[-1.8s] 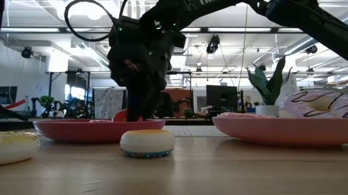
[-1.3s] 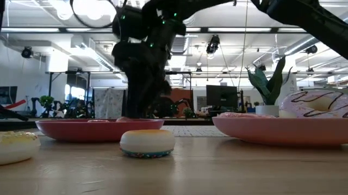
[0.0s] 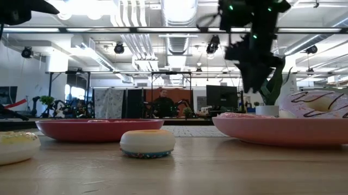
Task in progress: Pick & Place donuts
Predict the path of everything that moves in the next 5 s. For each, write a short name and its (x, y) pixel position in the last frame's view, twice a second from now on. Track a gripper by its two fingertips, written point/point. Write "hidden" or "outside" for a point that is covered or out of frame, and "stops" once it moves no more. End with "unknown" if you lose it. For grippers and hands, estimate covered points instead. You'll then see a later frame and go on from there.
robot's left gripper: (56, 7)/outside (60, 7)/outside (62, 7)/outside (63, 10)/outside (63, 14)/outside (63, 14)/outside (69, 26)/(74, 10) (88, 31)/(89, 14) outside outside outside
robot's right gripper: (246, 93)/(253, 93) (266, 110)/(274, 108) (264, 125)/(270, 123) (257, 118)/(263, 116) (257, 127)/(261, 125) (250, 120)/(250, 120) (192, 35)/(192, 35) outside outside outside outside

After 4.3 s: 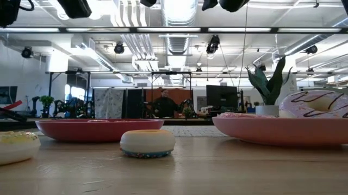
small white donut: hidden hidden hidden hidden hidden (89, 70) (77, 104) (76, 125) hidden hidden hidden
robot's left gripper: outside outside outside outside outside (97, 62)/(97, 61) (74, 106)/(75, 105) (70, 121)/(78, 115) (76, 77)/(80, 69) (13, 108)/(18, 97) outside/(7, 124)
robot's right gripper: outside outside outside outside outside (145, 5)/(149, 23) (149, 9)/(154, 26) (151, 12)/(156, 29) (162, 22)/(167, 39) (173, 30)/(179, 46) (178, 22)/(184, 41)

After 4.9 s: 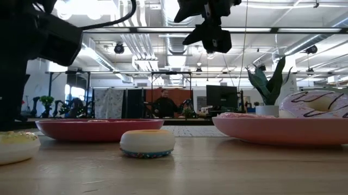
yellow-iced donut: (11, 148) (13, 148) (15, 149) (39, 128) (104, 99) (97, 120) hidden hidden hidden hidden hidden
robot's left gripper: (3, 129)/(10, 117) outside/(7, 125) (6, 153)/(9, 147) (43, 107)/(43, 107) (100, 103)/(100, 103) (89, 116)/(90, 116) (91, 99)/(96, 94) (84, 28)/(89, 15) (83, 20)/(88, 7) (81, 24)/(85, 11) (80, 26)/(84, 14)
robot's right gripper: (177, 23)/(184, 42) (177, 22)/(184, 41) (178, 23)/(184, 42) (181, 12)/(186, 32) (192, 6)/(197, 23) (199, 15)/(204, 31) (206, 25)/(211, 40) (189, 20)/(194, 43) (175, 33)/(173, 65) (165, 98)/(148, 106) (165, 124)/(152, 124)

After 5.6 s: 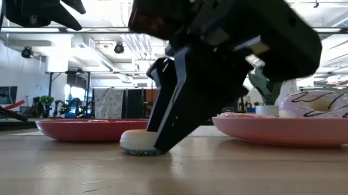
blue-iced sprinkled donut: (145, 142) (155, 138) (141, 24) (156, 1) (156, 1) (155, 0) (154, 0) (155, 1) (156, 2) (156, 2) (147, 12)
robot's left gripper: (80, 26)/(84, 14) (80, 26)/(84, 14) outside outside outside outside (143, 4)/(154, 5) (147, 5)/(156, 6) (152, 4)/(157, 4) (154, 4)/(154, 4) (145, 16)/(145, 16)
robot's right gripper: (160, 148)/(151, 141) (155, 138)/(155, 138) (137, 18)/(138, 18) outside outside outside outside outside outside outside outside/(162, 4)

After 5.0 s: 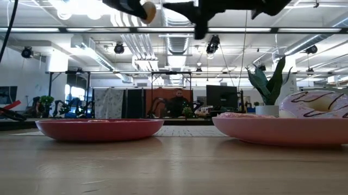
blue-iced sprinkled donut: (147, 12) (138, 75) (135, 110) (135, 116) (135, 120) hidden hidden hidden hidden hidden hidden
robot's left gripper: (145, 16)/(145, 16) (132, 75)/(132, 75) (122, 121)/(122, 121) (126, 115)/(126, 115) (123, 118)/(120, 122) (107, 90)/(104, 90) (94, 26)/(95, 19) (113, 11)/outside (100, 37)/(97, 25) (90, 36)/(85, 26) (84, 46)/(79, 36)
robot's right gripper: outside/(162, 4) (202, 10)/(208, 27) (209, 10)/(216, 27) (210, 17)/(217, 33) (210, 18)/(217, 34) (211, 17)/(217, 34) outside/(227, 13) (253, 36)/(254, 52) (274, 32)/(271, 48) (280, 6)/(269, 23) (278, 13)/(267, 29)

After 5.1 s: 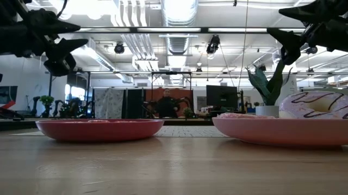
robot's left gripper: (85, 46)/(80, 36) (85, 46)/(80, 37) (86, 41)/(82, 32) (88, 41)/(85, 32) (88, 41)/(85, 33) (87, 47)/(84, 39) (86, 54)/(82, 50) stops
robot's right gripper: (278, 13)/(267, 29) outside/(275, 17) outside/(276, 14) outside/(275, 16) outside/(275, 17) outside/(275, 17) outside/(275, 17) outside/(275, 17) outside/(275, 17) (287, 4)/(274, 20) (297, 31)/(280, 41)

